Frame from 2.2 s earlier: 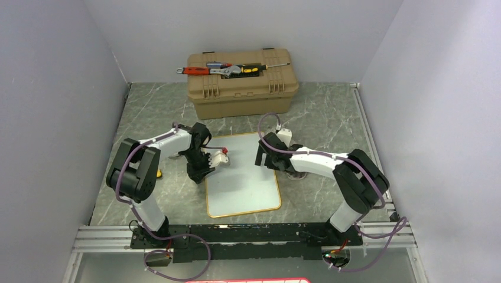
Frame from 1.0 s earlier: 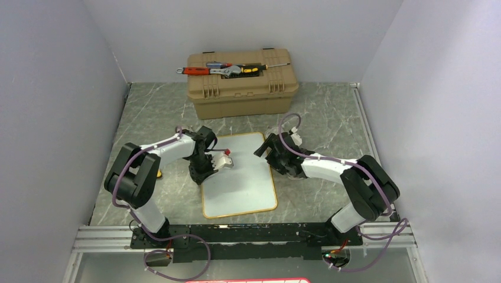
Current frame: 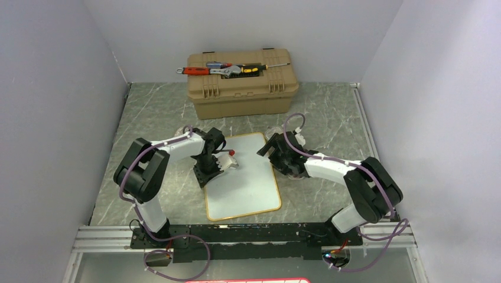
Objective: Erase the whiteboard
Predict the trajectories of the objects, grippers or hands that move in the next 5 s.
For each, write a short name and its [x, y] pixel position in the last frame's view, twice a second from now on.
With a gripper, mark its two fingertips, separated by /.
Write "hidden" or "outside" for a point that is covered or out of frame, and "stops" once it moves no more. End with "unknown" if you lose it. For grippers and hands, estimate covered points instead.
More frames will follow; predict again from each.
yellow-framed whiteboard: [240, 175] [246, 172] [251, 170] [279, 158] [288, 156] [290, 156] [261, 163] [238, 169] stops
black and silver scouring pad: [293, 162] [296, 162] [299, 163] [319, 150] [329, 143] [332, 139] [306, 152] [290, 168] [290, 174] [290, 174] [285, 168]
light grey scouring pad: [280, 133] [281, 132] [282, 131] [297, 126] [301, 123] [303, 122] [293, 127] [287, 131] stops
robot's left gripper: [204, 187]/[204, 187] [205, 188]/[205, 188] [215, 185]/[215, 185] [247, 163]/[247, 163] [240, 166]/[240, 166] [236, 168]/[236, 168] [229, 162]/[229, 162] [217, 161]/[217, 161] [206, 163]/[206, 163] [199, 167]/[199, 167] [197, 169]/[197, 169]
robot's right gripper: [257, 152]/[271, 165] [257, 147]/[271, 161] [249, 151]/[261, 165] [255, 147]/[271, 158] [302, 131]/[319, 141] [315, 130]/[330, 140] [287, 143]/[301, 153] [267, 164]/[282, 174] [267, 157]/[285, 164] [278, 158]/[292, 164] [276, 163]/[287, 167]

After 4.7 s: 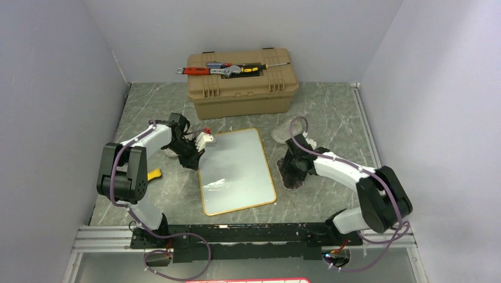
yellow-framed whiteboard: [235, 170] [235, 170] [235, 170] [235, 170] [235, 170] [235, 170] [233, 169] [230, 167] [230, 167] [236, 167] [247, 167]
black and silver scouring pad: [290, 174] [283, 164] [283, 164] [283, 164] [283, 164] [283, 164] [283, 164] [283, 164] [283, 164] [286, 164] [292, 162]
light grey scouring pad: [287, 131] [287, 131] [285, 133] [278, 135] stops
robot's left gripper: [198, 169]/[198, 169] [196, 169]/[196, 169] [195, 168]/[195, 168] [195, 169]/[195, 169] [195, 169]/[195, 169] [195, 169]/[195, 169] [198, 169]/[198, 169] [196, 170]/[196, 170] [195, 171]/[195, 171] [208, 173]/[208, 173] [211, 173]/[211, 173]
robot's right gripper: [282, 171]/[293, 176] [272, 149]/[284, 156] [287, 130]/[291, 132] [277, 137]/[280, 139] [271, 126]/[283, 132] [262, 177]/[279, 182] [256, 172]/[273, 178] [252, 167]/[266, 175] [252, 166]/[265, 175] [234, 154]/[244, 165] [252, 150]/[268, 158]

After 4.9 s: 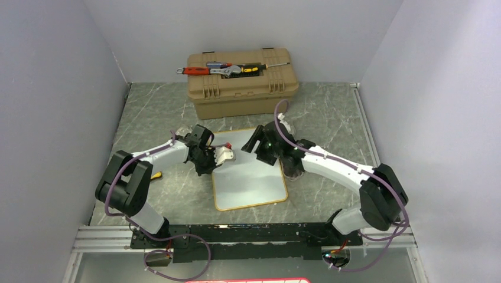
yellow-framed whiteboard: [247, 167] [247, 167] [245, 168] [242, 168] [240, 168] [239, 168] [238, 168] [235, 168] stops
robot's left gripper: [211, 173]/[211, 173] [209, 174]/[209, 174] [208, 175]/[208, 175] [205, 176]/[205, 176] [196, 177]/[196, 177] [201, 172]/[201, 172] [202, 171]/[202, 171] [199, 170]/[199, 170] stops
robot's right gripper: [244, 148]/[258, 157] [272, 158]/[288, 165] [263, 156]/[279, 162] [257, 158]/[274, 164] [263, 166]/[283, 172] [258, 169]/[278, 175] [254, 169]/[274, 175] [250, 175]/[271, 178] [250, 178]/[271, 177] [250, 170]/[268, 176] [250, 169]/[266, 178]

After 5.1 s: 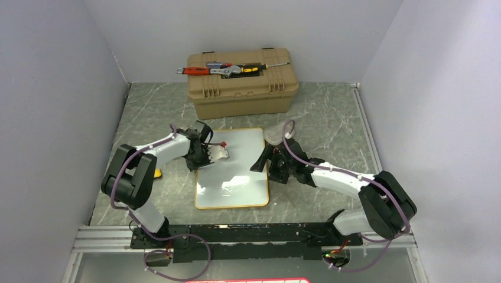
yellow-framed whiteboard: [231, 167] [230, 167] [231, 167] [234, 167] [242, 167] [249, 167] [250, 164] [252, 155] [242, 152] [225, 174] [227, 179]
robot's left gripper: [197, 170]/[197, 170] [197, 170]/[197, 170] [197, 170]/[197, 170] [200, 169]/[200, 169] [212, 168]/[212, 168] [212, 167]/[212, 167] [216, 167]/[216, 167] [217, 170]/[217, 170] [165, 118]/[169, 121] [138, 115]/[162, 122] [147, 122]/[169, 126]
robot's right gripper: [250, 168]/[266, 177] [251, 166]/[266, 176] [253, 166]/[266, 177] [257, 167]/[269, 179] [270, 167]/[283, 179] [271, 165]/[285, 175] [271, 163]/[279, 170] [268, 152]/[268, 153] [247, 145]/[248, 144] [228, 175]/[228, 175] [227, 195]/[227, 191]

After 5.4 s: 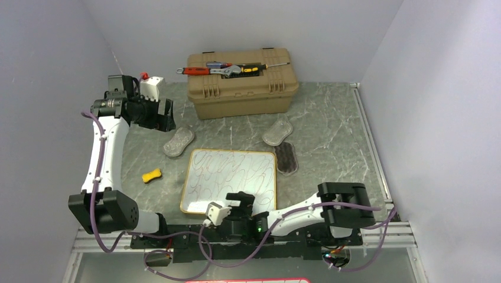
black and silver scouring pad: [286, 158] [286, 158] [286, 158] [282, 158] [270, 155] [248, 146] [232, 144] [225, 145] [206, 145] stops
robot's left gripper: [154, 121]/[175, 126] [157, 123]/[177, 128] [167, 131]/[182, 136] [175, 137]/[188, 141] [194, 134]/[205, 142] [217, 137]/[221, 146] [223, 143]/[222, 148] [222, 144]/[222, 144] [203, 149]/[203, 149] [208, 146]/[208, 146] [207, 144]/[206, 145]
robot's right gripper: [232, 213]/[239, 192] [244, 184]/[265, 172] [289, 138]/[307, 146] [281, 153]/[288, 158] [286, 145]/[286, 145] [255, 140]/[255, 140] [241, 140]/[241, 140] [238, 141]/[243, 139] [243, 127]/[255, 131] [224, 134]/[232, 140] [221, 137]/[221, 137]

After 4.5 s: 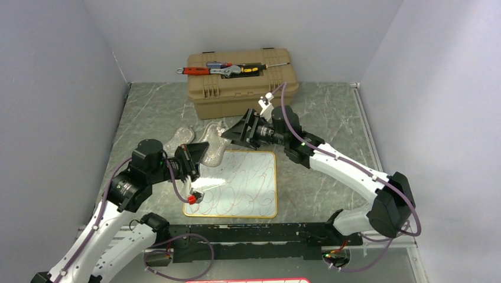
black and silver scouring pad: [213, 144] [209, 144] [227, 132] [232, 157] [227, 161] [206, 129] [204, 124] [203, 126] [207, 131] [237, 143] [268, 156]
robot's left gripper: [208, 145]/[208, 145] [207, 145]/[206, 146] [203, 148]/[197, 171] [204, 134]/[214, 157] [216, 157]/[216, 157] [204, 130]/[204, 130] [202, 123]/[202, 123] [201, 123]/[201, 123] [201, 126]/[201, 126] [198, 125]/[206, 146] [178, 154]/[192, 164]
robot's right gripper: [223, 134]/[232, 140] [221, 136]/[221, 136] [241, 119]/[241, 119] [239, 144]/[239, 144] [230, 144]/[230, 144] [227, 129]/[236, 133] [208, 120]/[214, 130] [213, 118]/[217, 127] [205, 122]/[208, 127] [220, 137]/[221, 137] [282, 157]/[283, 157]

